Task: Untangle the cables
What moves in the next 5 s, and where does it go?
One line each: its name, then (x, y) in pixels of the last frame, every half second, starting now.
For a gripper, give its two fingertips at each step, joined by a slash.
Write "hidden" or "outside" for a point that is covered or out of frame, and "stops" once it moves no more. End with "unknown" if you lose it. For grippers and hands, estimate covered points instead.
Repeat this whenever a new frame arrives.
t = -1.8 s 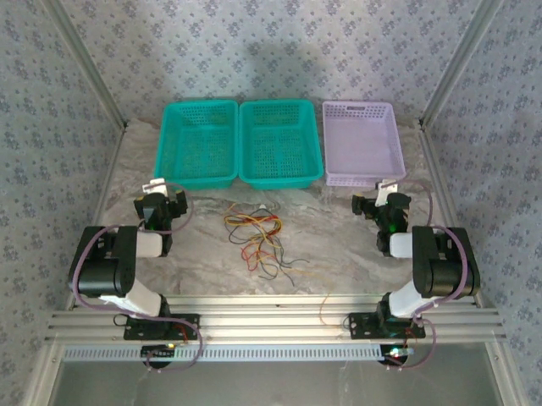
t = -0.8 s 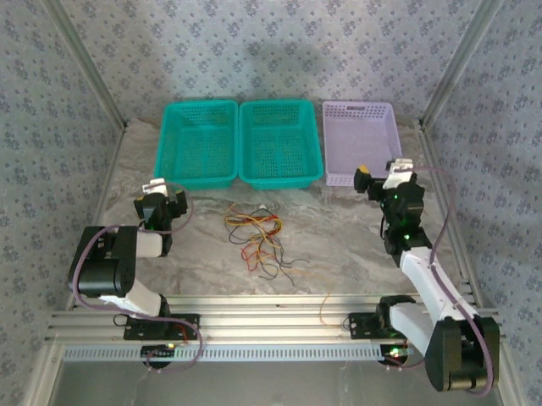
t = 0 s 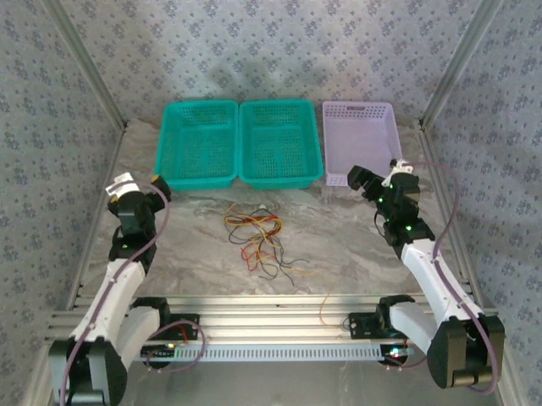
long yellow cable: (288, 267) (288, 267) (288, 267) (288, 267) (287, 267) (283, 263) (279, 256) (281, 253) stops
yellow cable: (254, 227) (254, 227) (254, 227) (254, 227) (251, 225) (240, 213) (236, 194) (247, 185) (252, 181) (254, 178) (256, 178)
yellow cable: (256, 237) (256, 237) (256, 237) (256, 237) (254, 236) (247, 227) (240, 209) (247, 199) (252, 193) stops
black cable: (259, 238) (259, 238) (259, 238) (259, 238) (256, 237) (247, 232) (240, 220) (245, 212) (251, 205) (253, 200) (254, 200)
black cable: (272, 250) (272, 250) (272, 250) (272, 250) (268, 247) (258, 238) (250, 220) (254, 209) (259, 202) (262, 198) (264, 198)
red cable: (255, 244) (255, 244) (255, 244) (255, 244) (253, 243) (246, 233) (238, 216) (237, 208) (241, 205) (243, 203) (245, 203)
red cable: (261, 228) (261, 228) (261, 228) (261, 228) (257, 227) (247, 217) (237, 200) (245, 190) (253, 187) stops
robot's left gripper: (124, 194)/(154, 179) (141, 206)/(164, 186) (172, 216)/(194, 203) (191, 229)/(215, 220) (195, 228)/(218, 220) (194, 232)/(217, 224) (199, 229)/(222, 221) (228, 228)/(251, 227) (245, 237)/(268, 242) (255, 235)/(276, 240) (258, 242)/(270, 245)
robot's right gripper: (356, 169)/(381, 180) (323, 176)/(350, 180) (280, 207)/(299, 202) (265, 242)/(281, 233) (259, 229)/(266, 225) (249, 211)/(250, 211) (243, 173)/(243, 173) (254, 171)/(255, 171) (259, 167)/(259, 167) (261, 167)/(261, 167) (264, 165)/(264, 165)

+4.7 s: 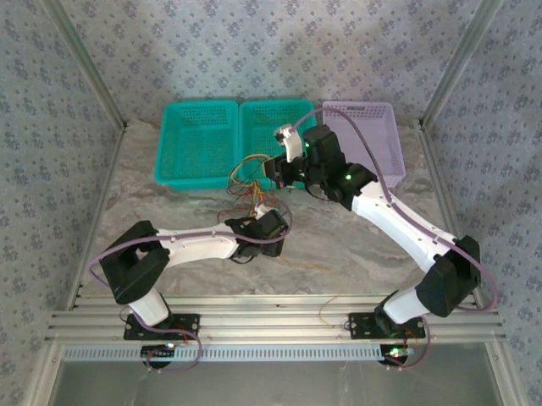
long yellow cable: (283, 253) (283, 253) (280, 242) (259, 234) (247, 191) (241, 191) (245, 202) (238, 209) (243, 213) (246, 215) (251, 218)
yellow cable: (255, 178) (257, 178) (266, 173) (263, 175) (267, 174) (276, 181) (279, 188) (271, 197) (270, 201) (271, 201) (279, 192)
yellow cable: (254, 190) (256, 190) (263, 184) (257, 190) (269, 183) (279, 189) (276, 200) (260, 209) (256, 212) stops
black cable: (253, 200) (255, 200) (263, 195) (257, 200) (261, 190) (270, 195) (266, 202) (254, 203) (251, 204) (252, 205) (257, 205)
black cable: (263, 198) (264, 198) (276, 194) (284, 192) (299, 203) (309, 212) (309, 214) (297, 225) (294, 229) stops
red cable: (244, 203) (246, 203) (252, 198) (240, 211) (246, 188) (257, 191) (257, 207) (244, 213) (240, 215) (240, 216) (244, 220)
red cable: (256, 185) (257, 185) (267, 180) (272, 180) (287, 179) (301, 193) (302, 194) (289, 203) (285, 207) stops
robot's left gripper: (256, 237)/(276, 242) (260, 244)/(266, 246) (261, 226)/(262, 226) (233, 190)/(234, 190) (210, 157)/(211, 157) (208, 149)/(209, 149) (219, 157)/(220, 157) (235, 163)/(236, 164) (252, 173)/(252, 173) (254, 179)/(255, 179) (252, 181)/(257, 183)
robot's right gripper: (264, 166)/(264, 166) (264, 165)/(264, 165) (278, 164)/(278, 164) (302, 180)/(303, 180) (322, 201)/(322, 201) (343, 217)/(344, 217) (337, 216)/(340, 217) (304, 199)/(324, 197) (266, 180)/(286, 171) (258, 178)/(270, 172) (278, 164)/(278, 163)

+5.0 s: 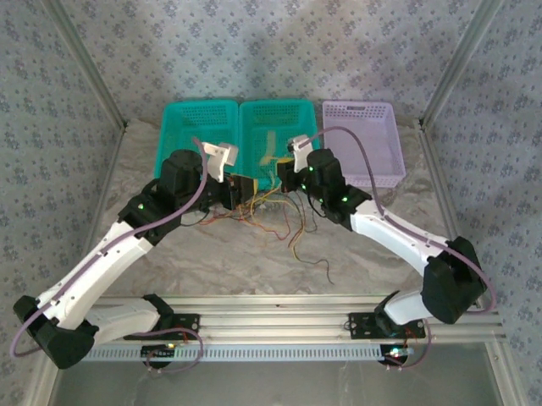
long yellow cable: (251, 218) (267, 220) (265, 229) (264, 238) (263, 239) (263, 239) (258, 226) (224, 172) (201, 141) (166, 100) (173, 87)
yellow cable: (279, 192) (296, 186) (303, 178) (310, 169) (308, 172) (308, 172) (309, 180) (318, 193) (316, 196) (315, 201) (314, 203)
yellow cable: (260, 213) (278, 211) (280, 206) (283, 201) (281, 202) (281, 202) (281, 205) (283, 211) (283, 215) stops
black cable: (257, 205) (273, 201) (277, 200) (281, 198) (279, 199) (279, 199) (279, 201) (281, 207) (279, 209) stops
black cable: (297, 230) (306, 229) (311, 221) (317, 212) (316, 213) (316, 213) (318, 217) (324, 229) (324, 233) stops
red cable: (244, 220) (262, 220) (265, 219) (268, 217) (266, 217) (266, 217) (266, 219) (262, 221) (259, 222) stops
red cable: (287, 208) (297, 205) (300, 200) (303, 195) (302, 196) (302, 196) (302, 200) (304, 203) (300, 202) (299, 206) (299, 207)
robot's left gripper: (252, 181)/(257, 183) (251, 194)/(262, 196) (265, 224)/(276, 227) (236, 255)/(252, 259) (217, 265)/(234, 267) (231, 271)/(237, 271) (239, 214)/(239, 214) (184, 122)/(185, 122) (131, 25)/(131, 25) outside outside
robot's right gripper: (279, 163)/(279, 163) (296, 156)/(296, 156) (297, 143)/(297, 143) (305, 143)/(306, 143) (304, 147)/(304, 147) (302, 147)/(303, 147) (305, 159)/(306, 159) (310, 174)/(310, 174) (306, 178)/(306, 178) (307, 184)/(307, 184) (306, 187)/(306, 187)

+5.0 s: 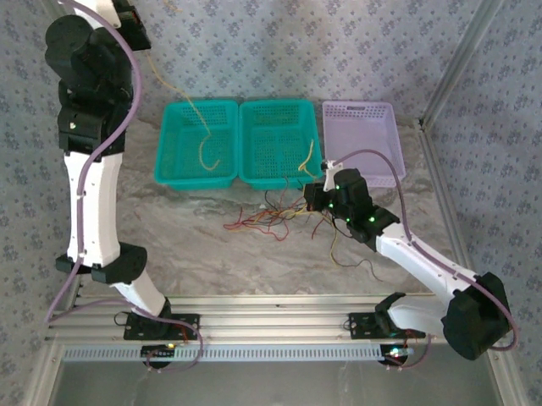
long yellow cable: (175, 88) (174, 87) (201, 122) (207, 138) (201, 145) (194, 152) stops
yellow cable: (280, 218) (280, 218) (279, 222) (279, 225) (279, 226) stops
black cable: (278, 212) (278, 212) (276, 215) (276, 216) (276, 216) (276, 216) (276, 217) (273, 218) (268, 217) stops
black cable: (324, 236) (324, 236) (323, 239) (323, 239) (323, 240) (323, 240) (323, 240) (322, 241) (316, 240) stops
red cable: (299, 207) (299, 207) (297, 210) (296, 212) (297, 213) (297, 215) (297, 216) (302, 222) stops
robot's left gripper: outside (141, 7)/(141, 7) (181, 74)/(182, 74) (193, 117)/(194, 117) (203, 145)/(215, 141) (199, 142)/(222, 135) (201, 135)/(229, 126) (233, 203)/(258, 195) (256, 217)/(279, 208) (267, 221)/(278, 217) (269, 223)/(269, 223)
robot's right gripper: (306, 187)/(306, 187) (305, 188)/(305, 188) (297, 194)/(297, 194) (296, 197)/(296, 197) (298, 198)/(298, 198) (300, 200)/(300, 200) (301, 199)/(301, 199) (301, 190)/(302, 190) (293, 188)/(293, 187) (289, 191)/(289, 191) (295, 189)/(295, 189)

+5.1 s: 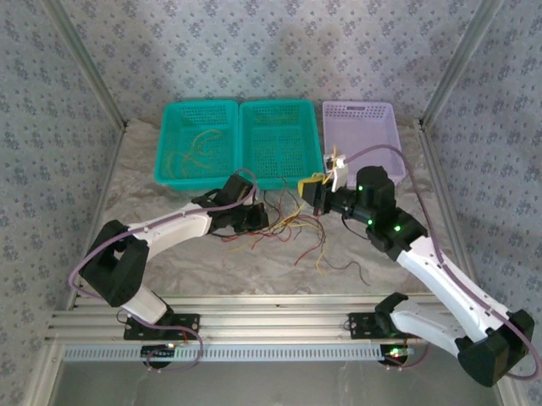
yellow cable: (310, 208) (329, 185) (357, 164) (357, 139) (334, 112) (237, 105) (218, 138) (186, 148) (168, 174) (163, 176) (163, 176)
yellow cable: (279, 230) (276, 225) (268, 225) (263, 226) stops
black cable: (267, 217) (263, 217) (246, 217) (236, 216) (235, 216) (232, 217) (232, 217) (232, 217) (232, 217) (232, 213) (235, 211)
black cable: (313, 239) (304, 223) (289, 222) (279, 225) (276, 222) stops
red cable: (255, 232) (253, 236) (243, 240) (236, 243) stops
red cable: (299, 223) (292, 213) (282, 210) (278, 212) stops
robot's left gripper: (267, 224)/(267, 224) (247, 227)/(247, 227) (219, 222)/(220, 222) (217, 216)/(217, 216) (222, 208)/(222, 208) (218, 212)/(218, 212) (218, 215)/(218, 215) (220, 215)/(220, 215) (220, 215)/(220, 215) (222, 209)/(222, 209) (226, 201)/(226, 201)
robot's right gripper: (299, 184)/(300, 184) (331, 164)/(332, 164) (368, 157)/(368, 157) (371, 134)/(372, 134) (327, 110)/(328, 110) (234, 107)/(234, 107) (219, 142)/(219, 142) (213, 151)/(221, 150) (221, 132)/(237, 131) (251, 164)/(268, 157) (263, 216)/(280, 214)

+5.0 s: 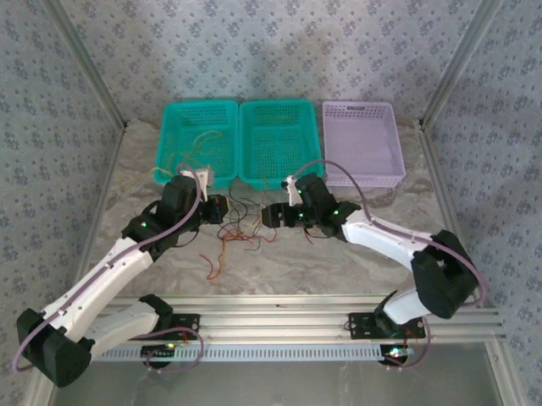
yellow cable: (262, 228) (263, 231) (265, 233) (275, 238) (283, 241) (284, 242) (284, 243) (282, 244) stops
black cable: (235, 211) (236, 199) (238, 188) (228, 156) (225, 127) (254, 111) (273, 110) (279, 130) (283, 145) (284, 150) (286, 156)
black cable: (273, 222) (265, 221) (257, 221) (261, 227) (265, 232) (266, 232) (265, 232) (262, 232) stops
red cable: (235, 244) (241, 242) (247, 240) (258, 240) (266, 239) (267, 240) (267, 241) (264, 242) stops
red cable: (277, 215) (281, 213) (285, 211) (297, 210) (307, 209) stops
robot's left gripper: (226, 201)/(226, 201) (226, 199)/(226, 199) (207, 175)/(208, 175) (192, 127)/(192, 127) (216, 54)/(216, 54) (231, 10)/(231, 10) (262, 49)/(263, 49) (271, 59)/(272, 59) (288, 98)/(288, 98) (283, 118)/(290, 117) (265, 110)/(289, 106)
robot's right gripper: (263, 216)/(280, 214) (268, 207)/(275, 209) (295, 219)/(295, 219) (321, 227)/(321, 227) (328, 229)/(328, 229) (331, 233)/(331, 233) (330, 228)/(330, 228) (326, 235)/(326, 235) stops

